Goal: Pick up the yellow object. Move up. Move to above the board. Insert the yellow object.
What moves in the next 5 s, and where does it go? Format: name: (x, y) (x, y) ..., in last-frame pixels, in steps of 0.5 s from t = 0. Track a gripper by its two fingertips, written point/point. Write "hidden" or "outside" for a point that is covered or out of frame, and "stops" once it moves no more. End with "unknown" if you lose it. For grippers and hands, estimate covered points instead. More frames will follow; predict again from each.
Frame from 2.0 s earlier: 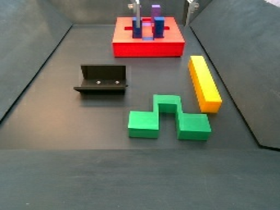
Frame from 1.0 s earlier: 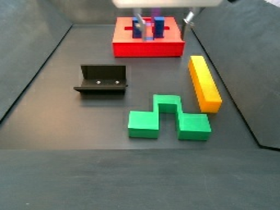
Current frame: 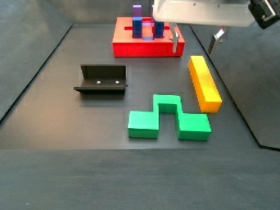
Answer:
long yellow block: (205, 84) (205, 84) (205, 84) (205, 84) (205, 84) (205, 83) (204, 82) (203, 82) (204, 82) (206, 73) (222, 38)
gripper: (174, 50)/(208, 53) (188, 58)/(221, 60) (188, 65)/(220, 67) (188, 72)/(219, 73) (185, 75)/(216, 77) (185, 79)/(216, 80) (194, 79)/(208, 79) (193, 78)/(206, 79) (194, 78)/(208, 79) (194, 70)/(208, 71) (207, 31)/(223, 31)

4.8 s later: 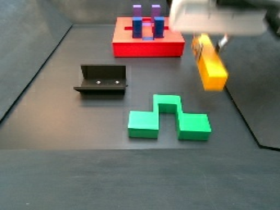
long yellow block: (210, 61) (240, 3) hidden hidden hidden hidden hidden (137, 0) (141, 3) (146, 7) (148, 10)
gripper: (198, 57)/(213, 58) outside outside outside outside outside outside outside outside (140, 3)/(151, 2) (141, 7)/(152, 6)

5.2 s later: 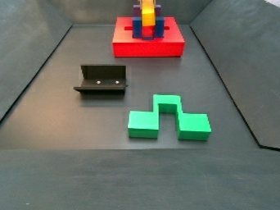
long yellow block: (148, 12) (148, 11) (149, 11) (150, 9) (150, 9) (146, 11) (146, 14) (147, 19) (147, 25) stops
gripper: (142, 8)/(152, 7) (141, 8)/(152, 7) (141, 7)/(152, 7) (143, 6)/(153, 5) (143, 5)/(153, 5) (139, 9)/(150, 8) (139, 12)/(150, 11) (140, 18)/(151, 17) (140, 23)/(151, 22) stops

